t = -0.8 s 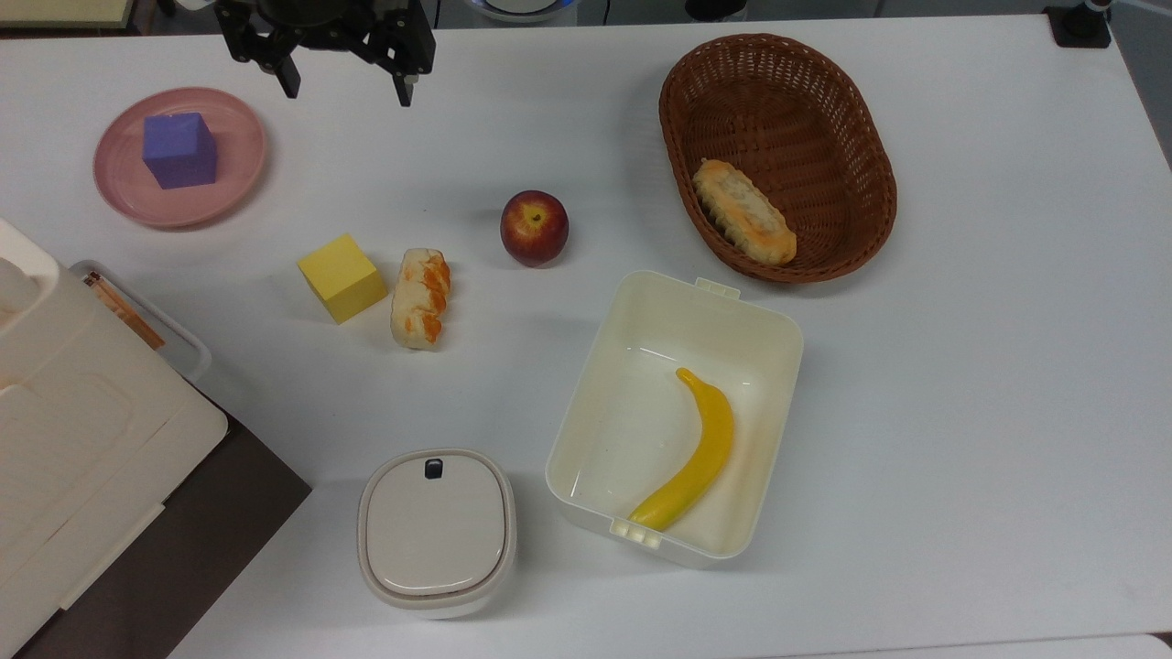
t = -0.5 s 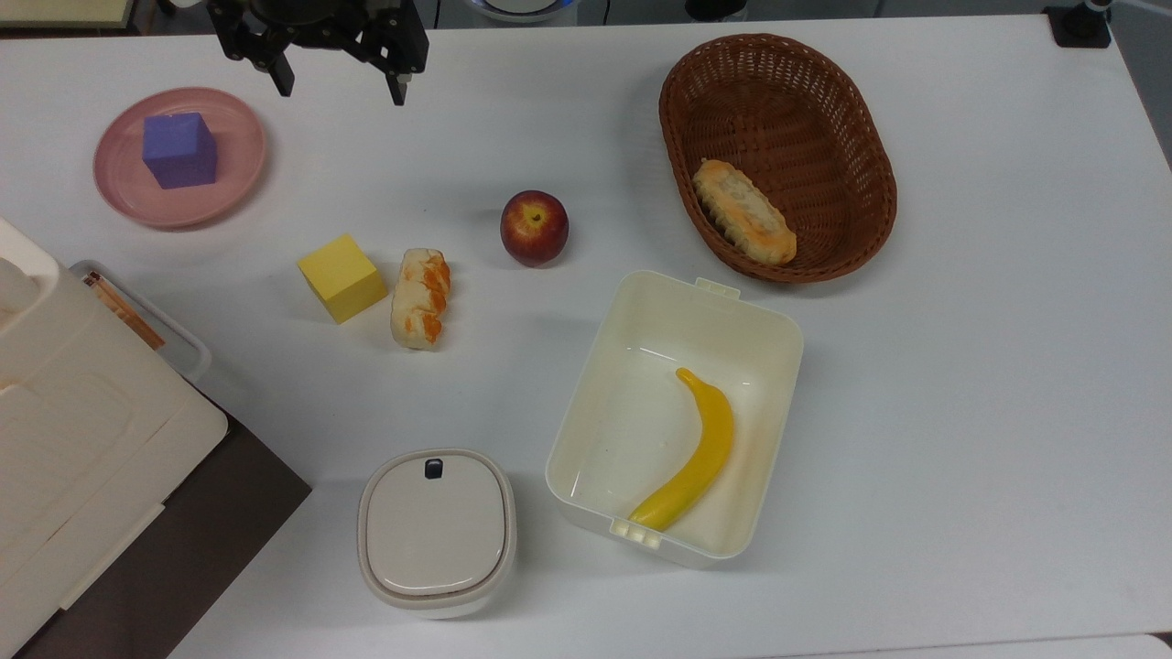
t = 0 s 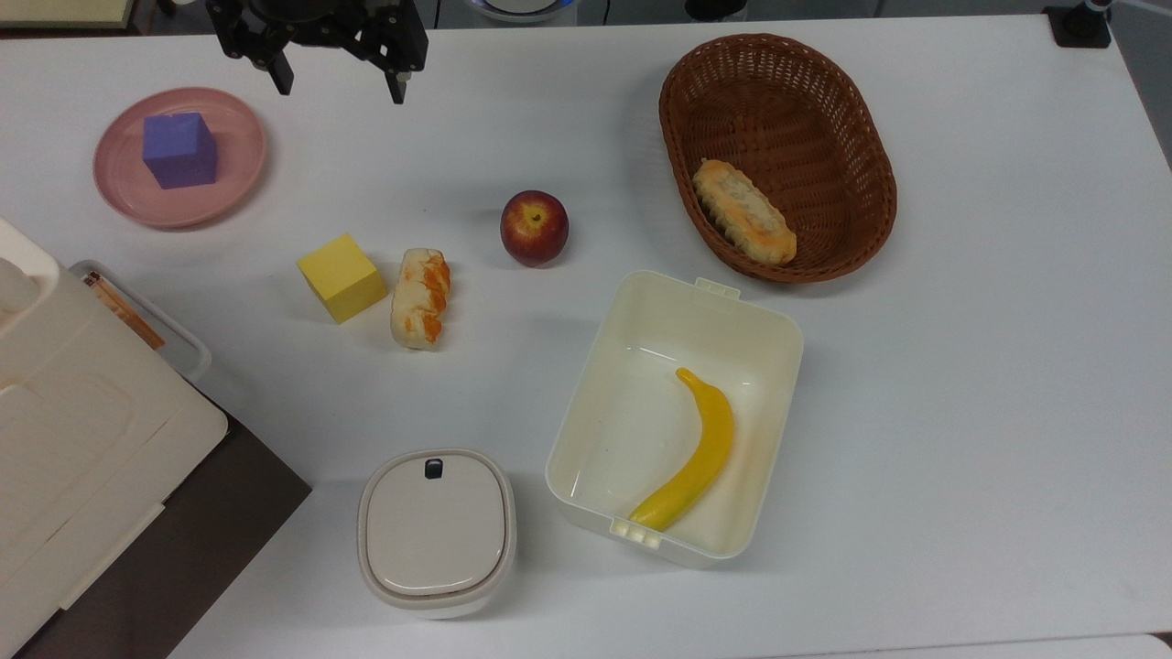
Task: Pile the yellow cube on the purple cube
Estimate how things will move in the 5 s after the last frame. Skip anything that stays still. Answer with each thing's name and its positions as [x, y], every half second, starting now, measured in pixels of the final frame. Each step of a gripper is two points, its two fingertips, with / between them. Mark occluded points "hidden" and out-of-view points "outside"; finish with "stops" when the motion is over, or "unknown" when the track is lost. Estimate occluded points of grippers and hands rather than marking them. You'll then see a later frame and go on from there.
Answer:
yellow cube: [342, 278] [342, 278] [342, 278] [342, 278] [342, 278] [342, 278] [342, 278] [342, 278] [342, 278] [307, 249] [202, 156]
gripper: [291, 86]/[393, 95] [293, 88]/[395, 94] [292, 88]/[394, 93] [293, 87]/[396, 89] [300, 106]/[398, 106] [278, 155]/[370, 146] [279, 232]/[363, 211] [292, 272]/[369, 245] [303, 286]/[364, 264] [278, 246]/[328, 231] [166, 143]/[222, 135]

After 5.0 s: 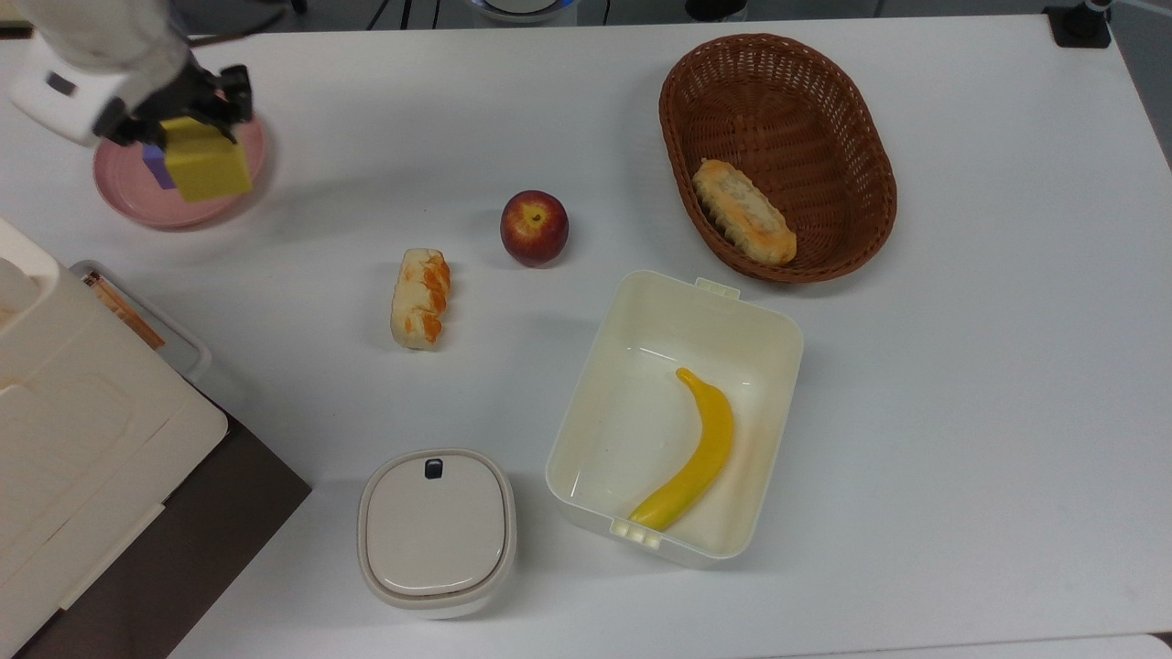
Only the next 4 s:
yellow cube: [205, 159] [172, 123] [145, 91] [149, 89] [155, 111] stops
gripper: [174, 149]/[229, 139] [131, 107]/[188, 101] [124, 82]/[177, 75] [122, 87]/[171, 80] [118, 107]/[183, 97] [91, 79]/[178, 64] [150, 87]/[249, 83] [281, 110]/[384, 110] [326, 131]/[428, 131]

